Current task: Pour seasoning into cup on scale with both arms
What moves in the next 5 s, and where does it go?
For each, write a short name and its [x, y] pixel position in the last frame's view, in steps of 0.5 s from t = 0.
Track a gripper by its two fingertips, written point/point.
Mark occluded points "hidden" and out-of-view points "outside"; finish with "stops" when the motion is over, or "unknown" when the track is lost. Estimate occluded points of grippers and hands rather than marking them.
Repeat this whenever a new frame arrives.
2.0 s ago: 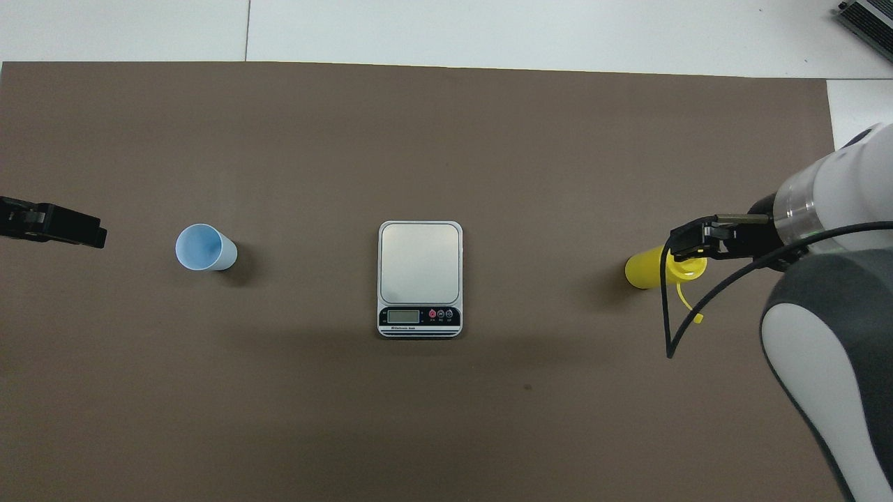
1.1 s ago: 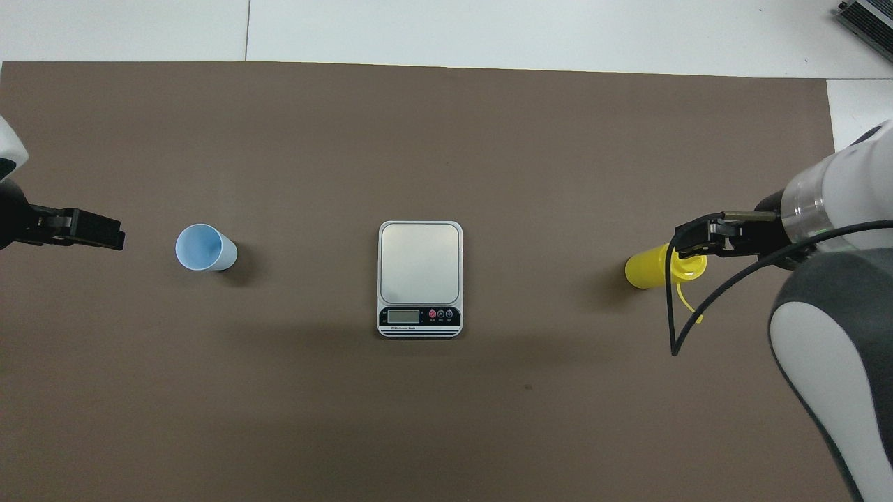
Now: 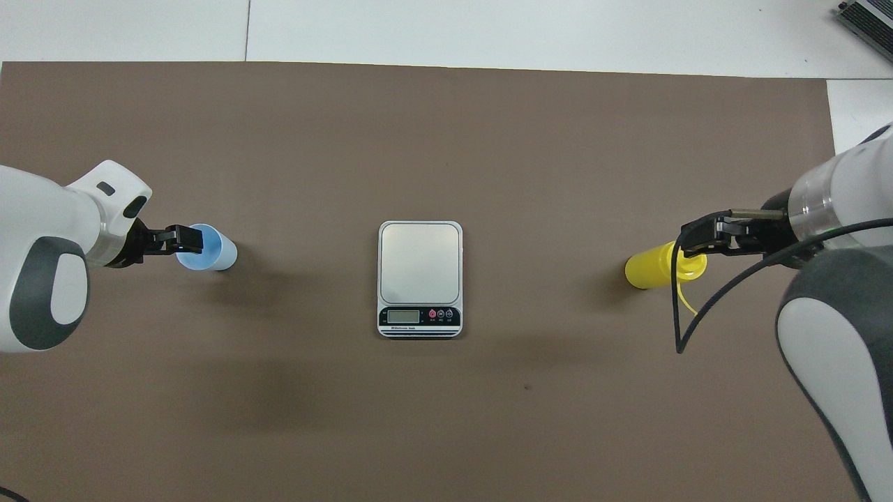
blue plastic cup: [207, 248] [207, 248] [211, 258] [197, 237] [302, 238] [396, 254] [415, 253] stops
robot's left gripper: [193, 246]/[138, 255] [209, 254]/[159, 266] [198, 261]/[190, 263] [181, 243]/[179, 244] [277, 242]/[275, 243] [381, 256]/[379, 257] [397, 258]/[395, 259] [400, 256]/[398, 257] [410, 251]/[386, 260] [337, 224]/[280, 235] [241, 226]/[179, 227]
robot's right gripper: [763, 256]/[690, 249] [770, 256]/[696, 247] [771, 257]/[697, 248] [774, 257]/[700, 248] [774, 257]/[700, 248] [774, 257]/[700, 248] [774, 258]/[700, 248] [774, 258]/[700, 249] [772, 259]/[699, 250] [772, 260]/[699, 251] [787, 256]/[713, 244]

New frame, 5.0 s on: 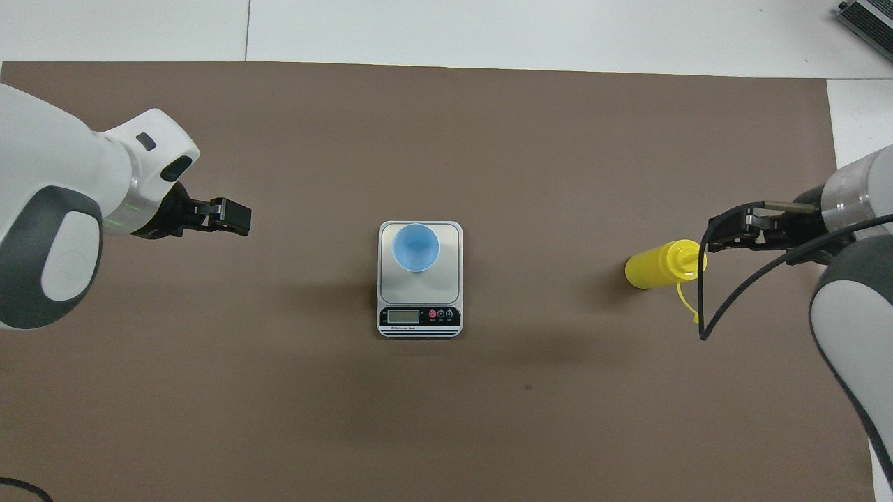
yellow squeeze bottle: [664, 264] [664, 264] [664, 264] [664, 264] [664, 264] [664, 264] [660, 262] [642, 241] [609, 200] [545, 160] [471, 129]
robot's left gripper: [238, 226]/[177, 227] [171, 230]/[106, 225] [132, 231]/[59, 225] [100, 233]/[21, 229] [97, 231]/[17, 230] [101, 233]/[21, 231] [102, 232]/[22, 232] [103, 233]/[23, 232] [103, 233]/[23, 232] [105, 233]/[25, 232] [113, 233]/[34, 231]
robot's right gripper: [787, 255]/[714, 243] [804, 243]/[737, 217] [770, 205]/[720, 167] [705, 234]/[671, 190] [696, 265]/[666, 221] [676, 281]/[648, 236] [665, 284]/[641, 240] [661, 272]/[644, 240] [620, 222]/[611, 193] [550, 178]/[547, 146] [476, 139]/[478, 105]

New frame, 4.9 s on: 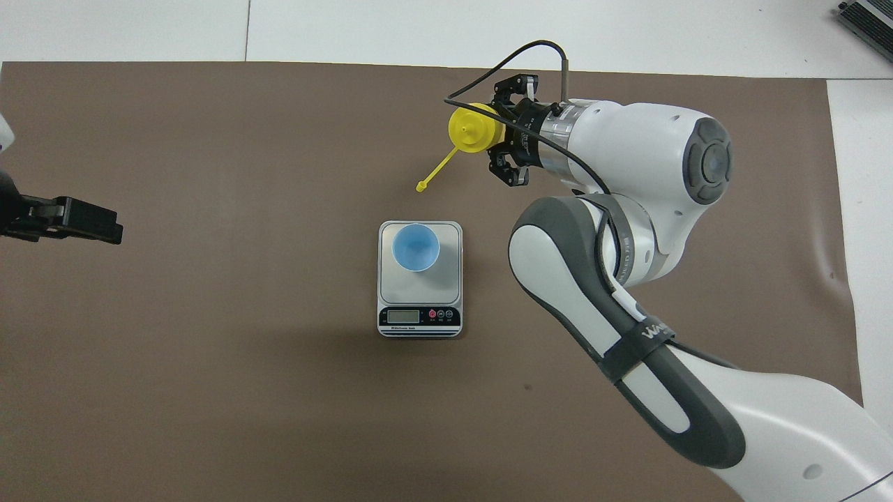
yellow squeeze bottle: [476, 128] [434, 135] [417, 132] [437, 126] [440, 122] [437, 125] [437, 120] [438, 116] [443, 110] stops
robot's right gripper: [483, 142]/[484, 108] [443, 141]/[442, 108] [422, 139]/[416, 110] [442, 131]/[431, 109] [443, 128]/[431, 109] [443, 127]/[426, 112] [444, 121]/[425, 108] [445, 119]/[424, 108] [449, 114]/[428, 102] [459, 107]/[442, 90] [450, 114]/[438, 88]

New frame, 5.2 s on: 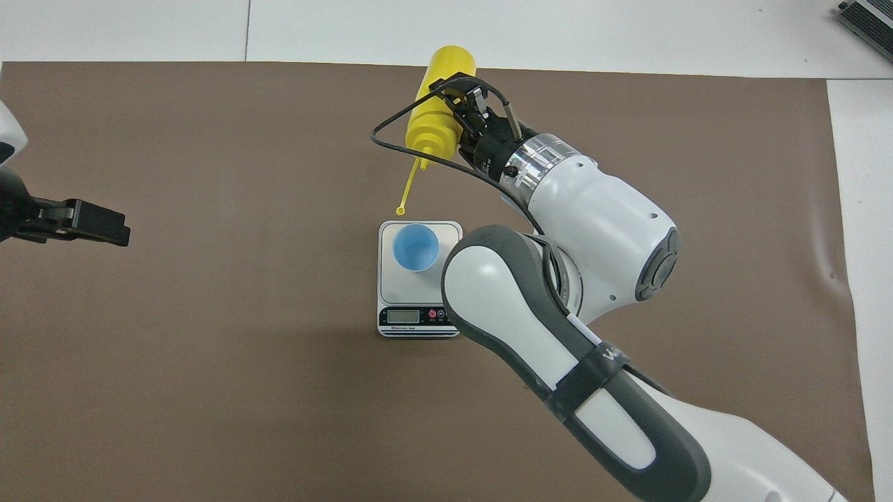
yellow squeeze bottle: [440, 106] [469, 126] [513, 156] [581, 194] [650, 204] [690, 197] [683, 197] [689, 207] [691, 211] stops
robot's right gripper: [444, 115]/[436, 85] [466, 125]/[461, 90] [520, 175]/[507, 144] [587, 206]/[572, 177] [652, 219]/[641, 189] [683, 215]/[683, 183] [669, 213]/[672, 184] [680, 226]/[684, 199] [679, 229]/[686, 191] [696, 244]/[695, 196] [717, 238]/[709, 186]

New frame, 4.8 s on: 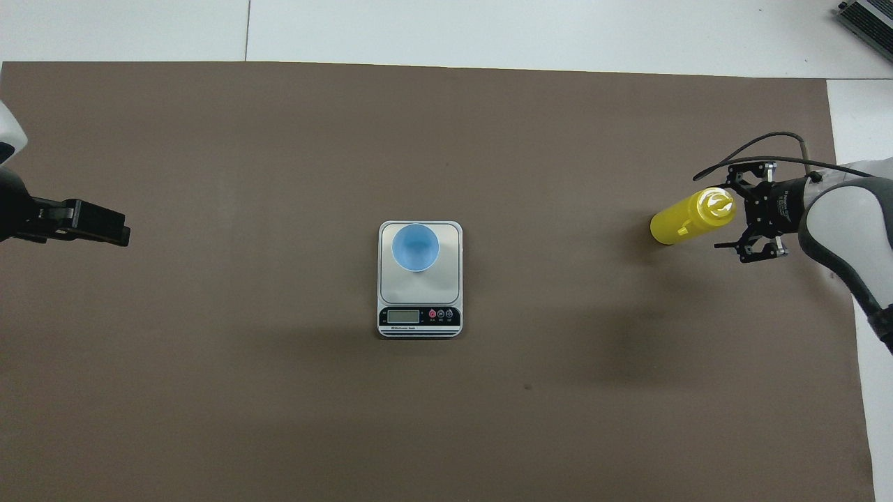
robot's right gripper: [717, 243]/[710, 192] [711, 233]/[693, 184] [715, 225]/[678, 187] [697, 220]/[647, 194] [748, 218]/[684, 199] [759, 205]/[685, 188] [762, 202]/[687, 187] [772, 199]/[697, 188] [785, 204]/[709, 192] [789, 219]/[714, 207] [793, 220]/[717, 207]

